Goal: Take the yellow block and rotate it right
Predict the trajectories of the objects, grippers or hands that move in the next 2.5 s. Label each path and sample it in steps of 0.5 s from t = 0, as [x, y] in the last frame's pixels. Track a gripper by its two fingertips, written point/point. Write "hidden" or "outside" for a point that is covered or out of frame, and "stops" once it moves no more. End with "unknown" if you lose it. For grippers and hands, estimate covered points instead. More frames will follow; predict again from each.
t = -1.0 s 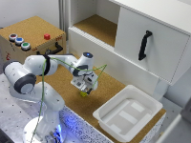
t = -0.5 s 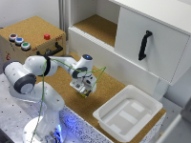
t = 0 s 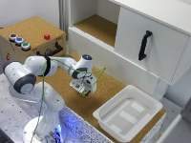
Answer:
yellow block: [84, 94] [84, 94] [84, 94] [84, 93] [82, 87] [82, 87]
gripper: [88, 93]/[80, 87] [89, 93]/[81, 87] [88, 93]/[82, 89] [87, 90]/[84, 88] [85, 85]/[82, 84] [85, 85]/[82, 83]

